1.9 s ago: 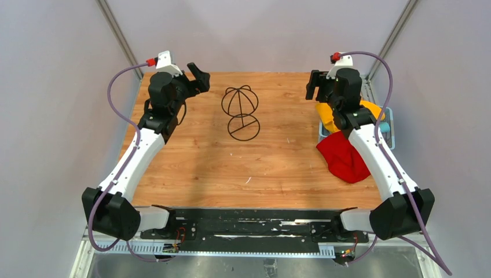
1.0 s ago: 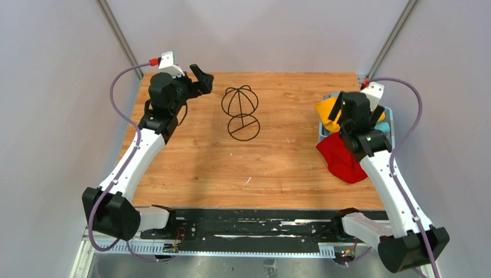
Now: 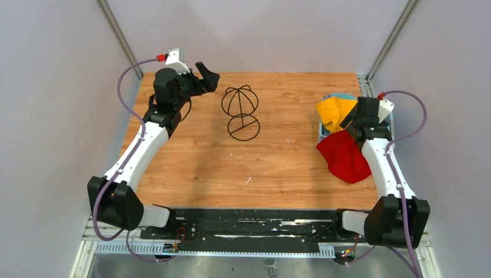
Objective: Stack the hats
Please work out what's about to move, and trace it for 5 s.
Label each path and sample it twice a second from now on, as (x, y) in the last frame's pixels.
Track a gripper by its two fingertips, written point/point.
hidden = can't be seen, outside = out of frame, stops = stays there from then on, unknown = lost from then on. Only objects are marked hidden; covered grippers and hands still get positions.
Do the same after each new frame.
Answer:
red bucket hat: (344, 157) (346, 157) (355, 137) (307, 108) (277, 91) (272, 88) (283, 86) (283, 86) (258, 103) (251, 93) (238, 103)
robot's left gripper: (198, 78)/(218, 74) (199, 76)/(218, 73) (202, 71)/(222, 70) (219, 55)/(240, 65) (225, 67)/(246, 77) (177, 69)/(205, 69) (174, 73)/(202, 72) (159, 76)/(189, 74) (152, 78)/(183, 75) (145, 80)/(176, 75) (136, 82)/(167, 76)
robot's right gripper: (349, 125)/(365, 136) (356, 130)/(358, 132) (361, 103)/(362, 104) (310, 69)/(310, 69) (280, 70)/(280, 70) (264, 73)/(264, 72) (288, 63)/(288, 62) (281, 73)/(281, 72) (258, 83)/(259, 82) (235, 88)/(236, 88) (229, 113)/(229, 113)

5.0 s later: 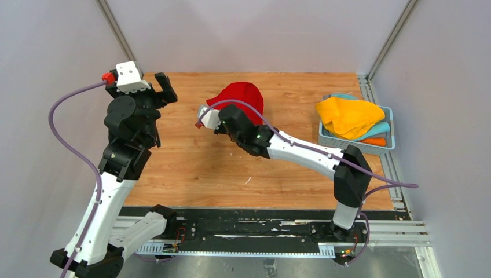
red bucket hat: (237, 104) (236, 110) (236, 114) stops
yellow bucket hat: (349, 118) (349, 118) (349, 118) (349, 118) (349, 118) (349, 118) (349, 118) (349, 118) (349, 118) (349, 118) (352, 102)
robot's left gripper: (136, 82)/(166, 76) (137, 83)/(167, 76) (140, 85)/(170, 78) (142, 86)/(171, 80) (143, 86)/(172, 79) (146, 85)/(174, 79) (168, 76)/(194, 73) (192, 67)/(216, 70) (195, 68)/(219, 72) stops
robot's right gripper: (229, 115)/(229, 114) (227, 128)/(227, 127) (225, 137)/(225, 137) (225, 141)/(225, 140) (225, 153)/(227, 134) (232, 130)/(244, 109) (304, 83)/(326, 80) (320, 93)/(338, 95) (324, 115)/(341, 119) (331, 122)/(346, 125) (342, 112)/(342, 112)

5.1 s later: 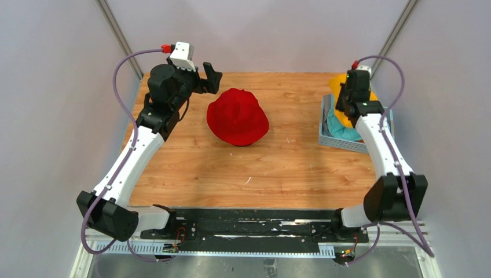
yellow bucket hat: (352, 100) (317, 63) (277, 51) (265, 67) (246, 96) (239, 106) (242, 109) (241, 108) (240, 106) (238, 105) (230, 102)
robot's left gripper: (198, 68)/(221, 72) (197, 66)/(221, 71) (199, 64)/(222, 69) (188, 65)/(213, 70) (175, 75)/(201, 78) (201, 80)/(223, 93) (223, 86)/(235, 106) (221, 84)/(229, 100) (231, 88)/(231, 89) (223, 87)/(223, 87) (215, 75)/(215, 75)
robot's right gripper: (344, 104)/(345, 104) (315, 66)/(315, 66) (284, 54)/(284, 53) (271, 63)/(271, 63) (250, 93)/(250, 93) (242, 103)/(242, 103) (242, 103)/(242, 102) (244, 105)/(244, 105) (245, 108)/(245, 108) (246, 98)/(245, 98) (239, 89)/(238, 89)

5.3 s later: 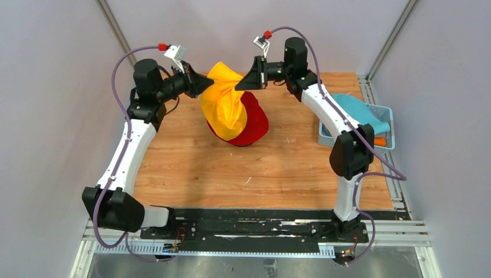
yellow bucket hat: (224, 101) (232, 100) (243, 99) (251, 100) (252, 103) (258, 101) (260, 100) (247, 103) (236, 104) (235, 108) (236, 109)
robot's left gripper: (212, 80)/(212, 80) (221, 79)/(221, 79) (238, 75)/(238, 75) (238, 77)/(238, 77) (237, 79)/(237, 79) (256, 73)/(256, 73) (244, 82)/(244, 82) (218, 81)/(219, 81) (213, 94)/(213, 94) (206, 105)/(211, 106) (209, 112)/(212, 113)
robot's right gripper: (236, 88)/(236, 88) (246, 92)/(246, 92) (261, 88)/(261, 88) (263, 88)/(263, 87) (261, 86)/(262, 86) (274, 79)/(275, 79) (267, 86)/(268, 86) (253, 84)/(265, 76) (257, 88)/(272, 79) (262, 100)/(277, 92) (263, 108)/(279, 101)

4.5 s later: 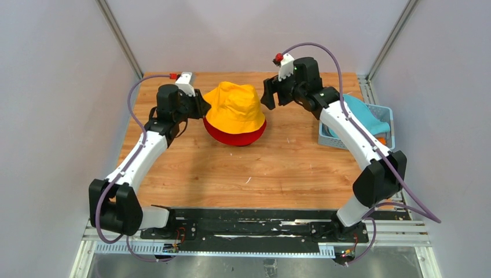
turquoise bucket hat: (356, 118) (356, 118) (356, 118) (356, 118) (356, 118) (356, 118) (357, 118) (358, 118) (358, 115) (357, 110) (334, 87)
robot's left gripper: (206, 105)/(211, 105) (209, 113)/(212, 113) (207, 120)/(210, 120) (200, 114)/(206, 114) (207, 115)/(214, 116) (209, 115)/(214, 115) (196, 105)/(202, 105) (197, 108)/(203, 108) (199, 110)/(205, 109) (200, 109)/(206, 109) (204, 101)/(210, 101)
robot's right gripper: (262, 100)/(277, 92) (263, 108)/(278, 101) (260, 116)/(274, 109) (254, 127)/(266, 118) (254, 122)/(260, 117) (256, 124)/(257, 124) (291, 104)/(308, 101) (326, 118)/(339, 117) (328, 123)/(341, 124) (334, 127)/(334, 127) (337, 82)/(338, 82)

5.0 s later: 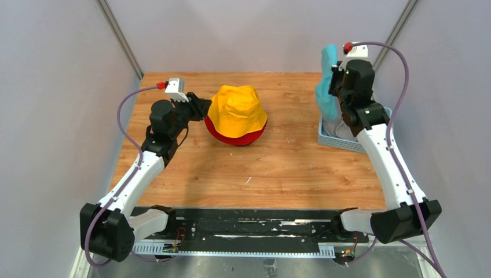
turquoise bucket hat: (329, 83) (290, 74) (261, 83) (259, 90) (259, 97) (263, 99) (262, 95) (267, 96) (266, 95) (265, 94) (268, 75)
robot's left gripper: (205, 100)/(211, 100) (214, 97)/(221, 98) (218, 93)/(226, 95) (226, 90)/(235, 97) (241, 86)/(248, 98) (250, 96)/(250, 97) (237, 90)/(240, 95) (239, 93)/(239, 93) (236, 88)/(243, 95) (245, 84)/(246, 86) (252, 71)/(252, 71)
robot's right gripper: (336, 77)/(337, 77) (295, 68)/(295, 68) (268, 77)/(268, 76) (266, 81)/(266, 81) (268, 90)/(269, 90) (270, 89)/(271, 88) (277, 84)/(278, 83) (277, 83)/(277, 83) (275, 84)/(276, 84) (275, 86)/(275, 85) (278, 74)/(279, 73)

